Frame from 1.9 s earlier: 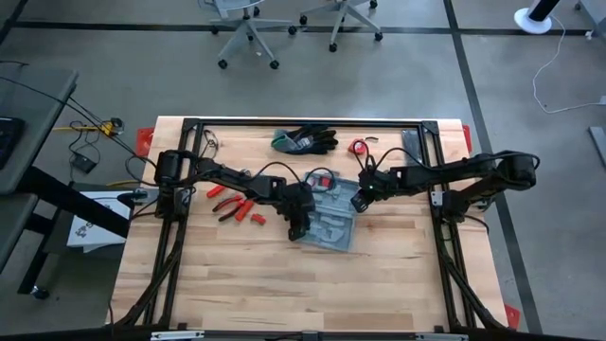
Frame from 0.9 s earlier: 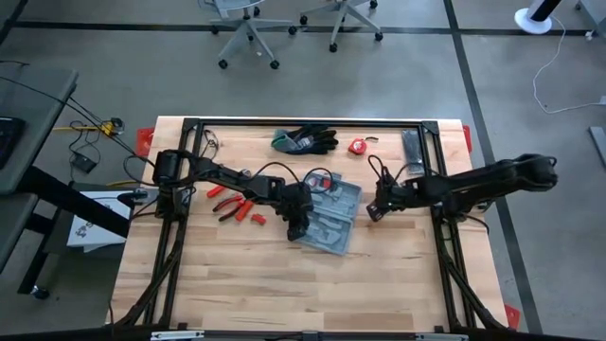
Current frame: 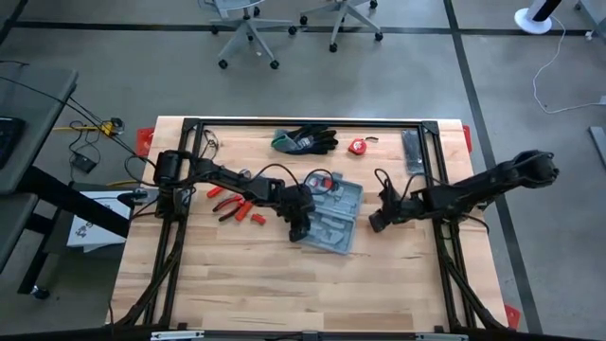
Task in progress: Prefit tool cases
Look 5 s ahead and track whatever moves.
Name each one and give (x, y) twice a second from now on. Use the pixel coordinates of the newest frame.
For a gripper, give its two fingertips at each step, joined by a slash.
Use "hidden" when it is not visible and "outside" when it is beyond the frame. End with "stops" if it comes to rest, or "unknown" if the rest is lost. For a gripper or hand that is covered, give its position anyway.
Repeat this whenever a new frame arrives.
gray plastic tool case: (330, 213) (331, 206) (330, 202) stops
small red bit holder: (328, 183) (327, 176) (325, 172) stops
robot's left gripper: (307, 223)/(308, 228) (308, 216)/(310, 221) (308, 213)/(310, 218) (308, 213)/(310, 218) (308, 213)/(310, 218) (311, 212)/(313, 218) (317, 211)/(318, 216) stops
robot's right gripper: (370, 219)/(374, 217) (362, 245)/(366, 241) (362, 247)/(365, 243) (362, 241)/(365, 237) (361, 247)/(364, 242) (360, 246)/(363, 242) (358, 246)/(362, 242) (357, 246)/(361, 242) (358, 247)/(361, 243) (354, 252)/(366, 242) (347, 252)/(361, 240)

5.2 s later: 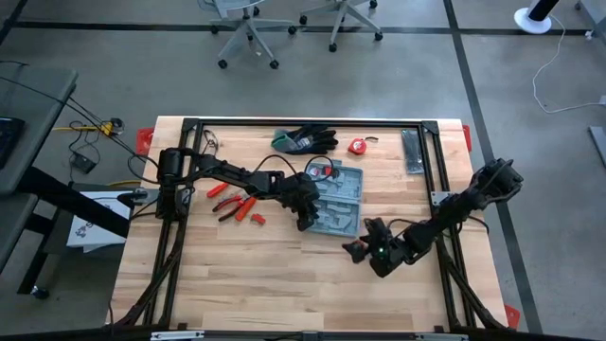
robot's left gripper: (318, 211)/(319, 216) (318, 211)/(319, 216) (318, 211)/(319, 216) (318, 211)/(319, 216) (318, 211)/(319, 216) (318, 211)/(319, 216) (318, 212)/(319, 217) (317, 219)/(319, 224) (321, 209)/(322, 211) (320, 178)/(320, 178) (316, 175)/(316, 175)
robot's right gripper: (343, 246)/(358, 239) (337, 233)/(351, 230) (343, 229)/(358, 229) (343, 227)/(357, 227) (336, 228)/(350, 224) (331, 232)/(345, 226) (324, 236)/(335, 228) (324, 236)/(335, 228) (324, 237)/(334, 229) (339, 195)/(346, 191) (343, 186)/(343, 185)

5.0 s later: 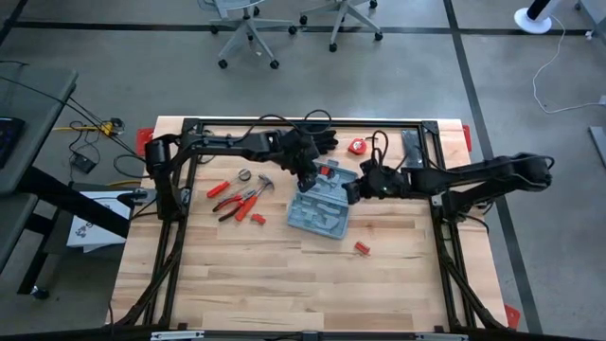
gray plastic tool case: (323, 200) (322, 200) (322, 200) (323, 200) (329, 200) (334, 197) (334, 199) (334, 201) (333, 202) (331, 205) (334, 193)
robot's right gripper: (343, 186)/(343, 185) (342, 181)/(342, 181) (334, 177)/(338, 175) (332, 176)/(339, 175) (333, 177)/(340, 176) (332, 169)/(340, 166) (330, 176)/(337, 173) (324, 183)/(330, 179) (321, 183)/(327, 180) (324, 183)/(325, 183) (319, 187)/(319, 187)

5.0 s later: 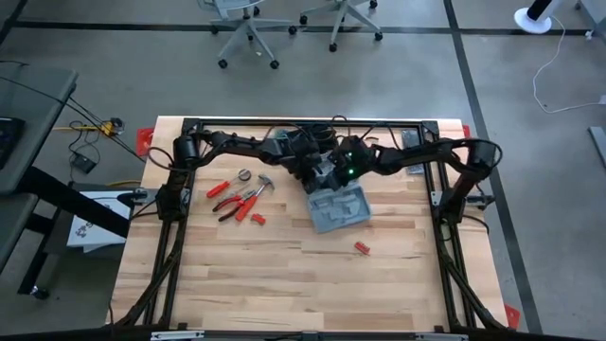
gray plastic tool case: (334, 193) (333, 194) (331, 194) (331, 194) (331, 194) (331, 194) (331, 194) (329, 195) (327, 200) stops
robot's left gripper: (316, 182)/(316, 182) (317, 175)/(317, 175) (318, 190)/(318, 190) (319, 160)/(319, 160) (308, 156)/(308, 156) (308, 159)/(308, 159) (306, 159)/(306, 159) (305, 159)/(305, 159) (305, 158)/(305, 158) (300, 167)/(300, 167) (297, 180)/(297, 180)
robot's right gripper: (319, 187)/(319, 187) (337, 177)/(337, 177) (336, 181)/(339, 178) (337, 184)/(342, 179) (336, 169)/(343, 165) (329, 166)/(336, 158) (332, 172)/(338, 165) (331, 174)/(334, 172) (331, 170)/(331, 170) (324, 176)/(330, 170) (322, 178)/(329, 172)

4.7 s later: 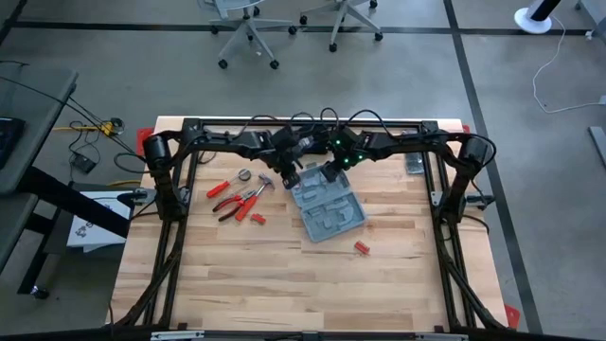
gray plastic tool case: (327, 202) (325, 205) (324, 207) (323, 210) (323, 210) (323, 211) (322, 214) stops
small red bit holder: hidden hidden hidden (316, 177) hidden hidden (306, 187) stops
robot's left gripper: (296, 175)/(296, 175) (299, 181)/(299, 181) (300, 180)/(300, 180) (305, 184)/(305, 184) (301, 184)/(301, 184) (309, 186)/(309, 186) (305, 188)/(305, 188) (301, 192)/(301, 192) (296, 200)/(296, 200) stops
robot's right gripper: (322, 173)/(330, 167) (322, 178)/(328, 174) (320, 176)/(321, 176) (314, 171)/(314, 171) (309, 173)/(309, 173) (307, 179)/(308, 179) (312, 178)/(312, 178) (317, 187)/(317, 187) (314, 198)/(314, 197) (313, 181)/(313, 181) (310, 184)/(310, 184)

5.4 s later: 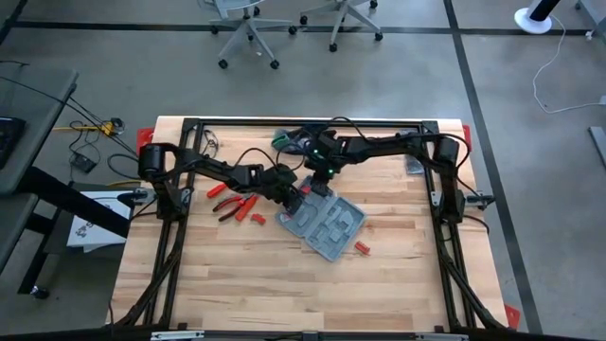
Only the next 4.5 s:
gray plastic tool case: (320, 218) (317, 213) (316, 212) (316, 212) (314, 210) (316, 219) (317, 224) (317, 224) (318, 226) (319, 234)
small red bit holder: (305, 189) (312, 186) (312, 185) (312, 185) hidden hidden (305, 198) (306, 199) (305, 200) (306, 207)
robot's left gripper: (299, 201)/(299, 201) (299, 192)/(299, 192) (300, 190)/(300, 190) (295, 185)/(295, 185) (283, 179)/(283, 179) (287, 190)/(287, 190) stops
robot's right gripper: (311, 185)/(311, 185) (310, 196)/(310, 196) (310, 179)/(310, 179) (316, 179)/(316, 179) (317, 182)/(317, 182) (307, 193)/(307, 193) (307, 190)/(307, 190) (301, 194)/(303, 189) (302, 195)/(304, 191) (302, 201)/(303, 199)

